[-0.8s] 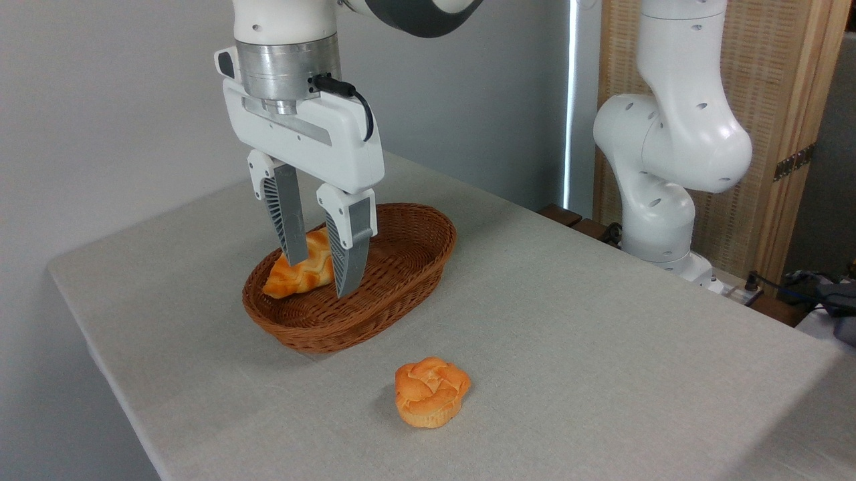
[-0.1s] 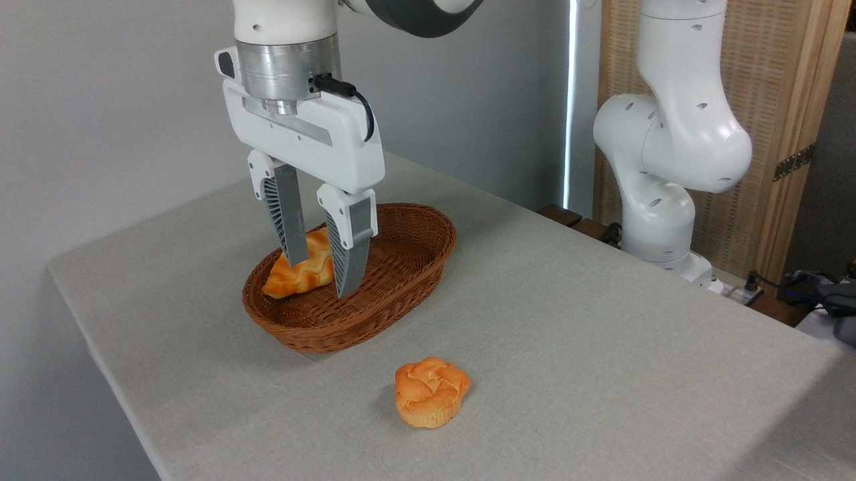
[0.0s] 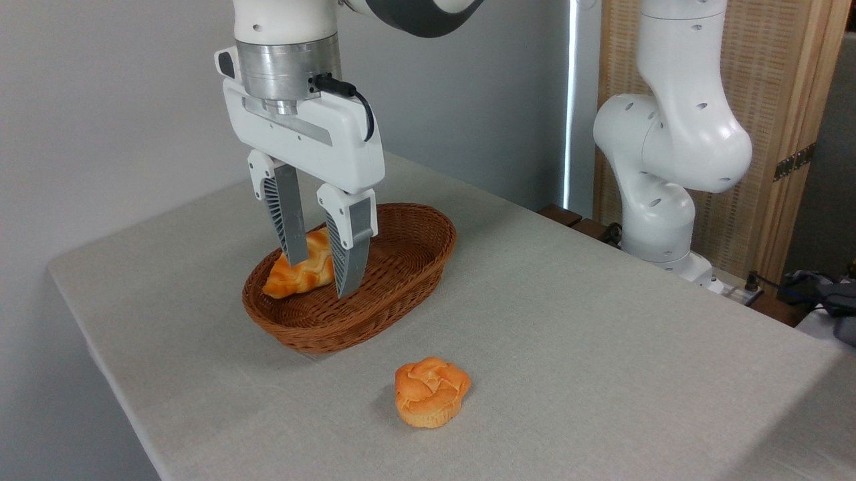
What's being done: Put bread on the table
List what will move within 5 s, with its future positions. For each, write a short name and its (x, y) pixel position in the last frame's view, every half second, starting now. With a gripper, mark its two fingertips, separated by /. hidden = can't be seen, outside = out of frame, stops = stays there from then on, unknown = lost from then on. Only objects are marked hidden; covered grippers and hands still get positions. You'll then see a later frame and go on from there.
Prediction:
robot gripper: (296, 263)/(344, 295) (296, 263)/(344, 295) (294, 263)/(342, 294) (293, 261)/(340, 293) (284, 251)/(327, 279) (290, 245)/(328, 269) (300, 241)/(332, 260) (306, 240)/(334, 255) (305, 243)/(332, 258) (300, 248)/(326, 263) (295, 254)/(320, 268)

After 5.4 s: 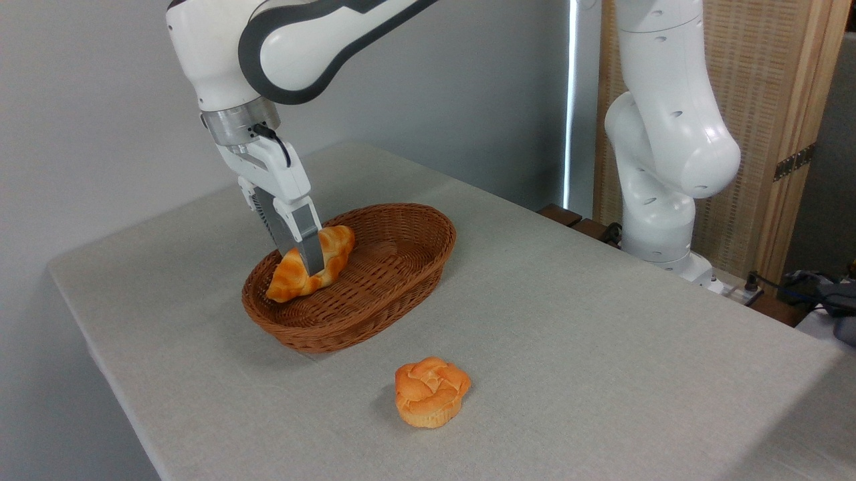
long golden croissant bread: (310, 263) (312, 265) (312, 266) (313, 267) (314, 267) (323, 255) (344, 227) (395, 240) (436, 273) (452, 326) (510, 385)
robot gripper: (292, 258)/(316, 273) (293, 262)/(318, 275) (294, 262)/(317, 275) (296, 263)/(312, 272) (298, 265)/(306, 269) (306, 250)/(314, 254) (325, 214)/(333, 218) (372, 227)/(381, 230) (413, 261)/(421, 265) (427, 270)/(445, 281) (416, 261)/(456, 290)

